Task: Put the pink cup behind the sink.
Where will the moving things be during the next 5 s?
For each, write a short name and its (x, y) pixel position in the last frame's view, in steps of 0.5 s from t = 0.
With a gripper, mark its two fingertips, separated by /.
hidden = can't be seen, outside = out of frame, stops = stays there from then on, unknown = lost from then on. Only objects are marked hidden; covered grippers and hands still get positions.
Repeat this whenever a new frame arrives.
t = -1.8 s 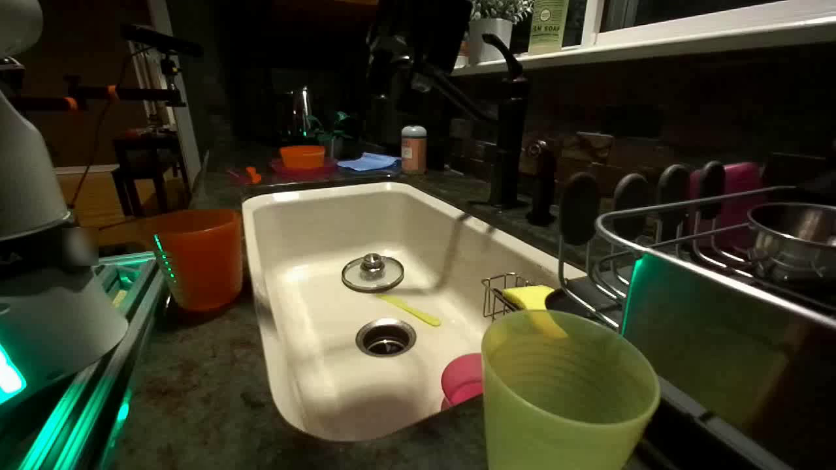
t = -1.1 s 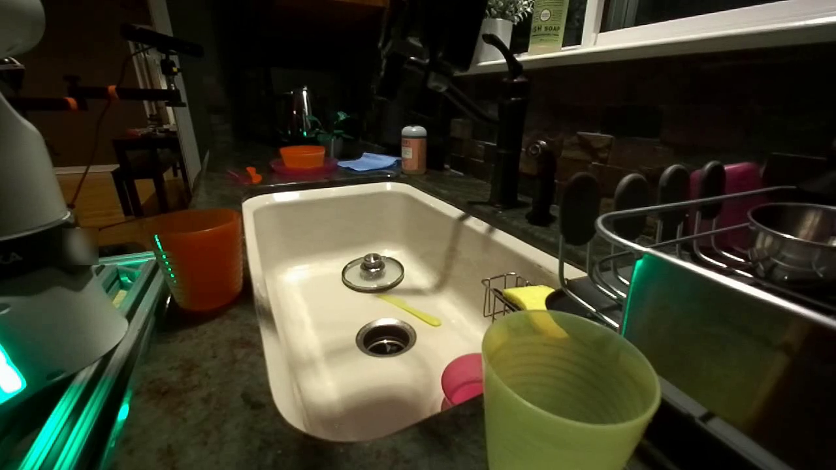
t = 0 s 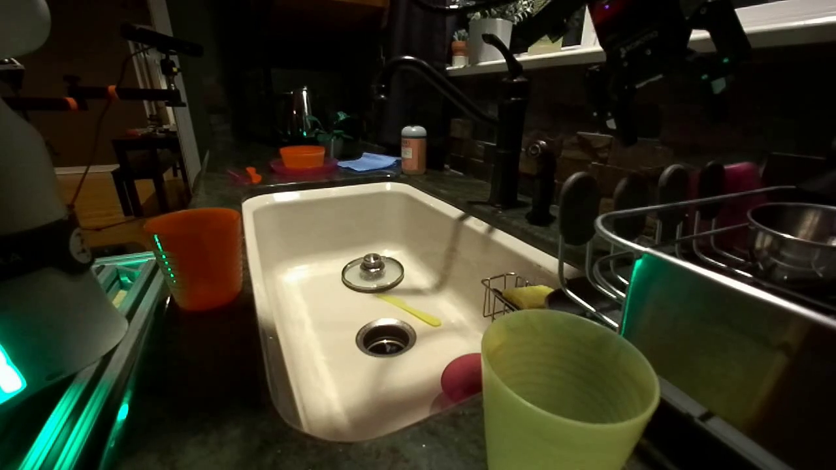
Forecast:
pink cup: (726, 206) (726, 206) (726, 206) (726, 206) (726, 206) (728, 205) (734, 174) (741, 117) (736, 65) (748, 20) (753, 2)
black robot gripper: (628, 144)/(726, 117) (659, 158)/(761, 140) (662, 172)/(765, 161) (667, 180)/(765, 169) (679, 188)/(765, 176) (692, 188)/(766, 177) (696, 157)/(771, 143) (694, 100)/(774, 81) (685, 49)/(766, 30) outside outside

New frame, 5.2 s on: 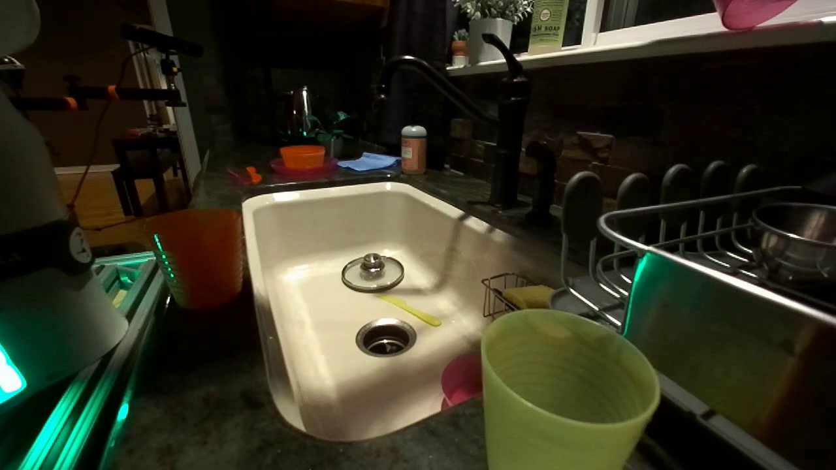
pink cup: (752, 0) (751, 0) (745, 0) (729, 3) (745, 6) (751, 5) (747, 6) (745, 6) (748, 5) (752, 5) (755, 5)

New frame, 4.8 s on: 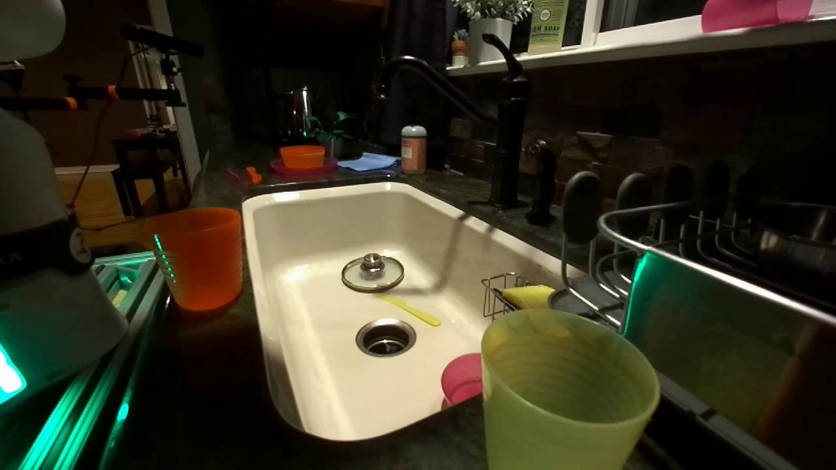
pink cup: (755, 5) (755, 5) (764, 2) (764, 0) (751, 0) hidden (638, 2) (598, 68) (596, 126) (598, 170) (602, 193)
black robot gripper: outside outside outside outside outside outside outside (581, 47)/(592, 47) (582, 105)/(593, 105) (584, 152)/(594, 152) (588, 173)/(599, 173)

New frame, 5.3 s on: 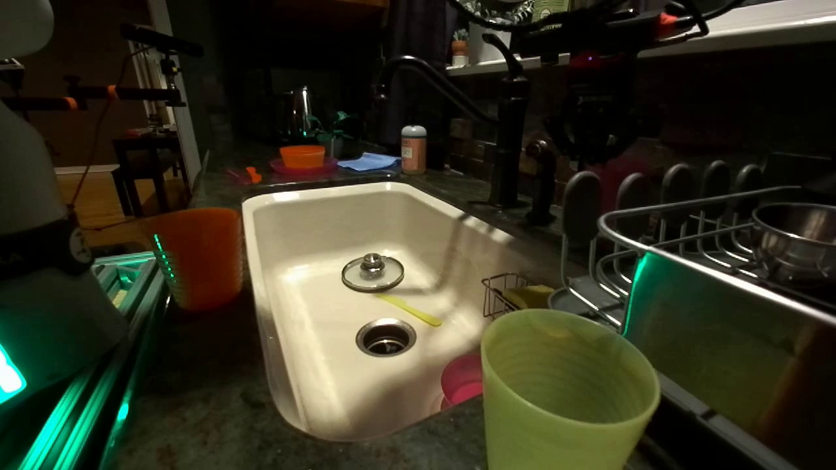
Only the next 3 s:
pink cup: (604, 201) (605, 220) stops
black robot gripper: (592, 180)/(602, 180) (592, 200)/(605, 200) (579, 204)/(627, 206) (567, 176)/(646, 181) (592, 123)/(661, 117) (602, 83)/(667, 65) (607, 59)/(670, 34)

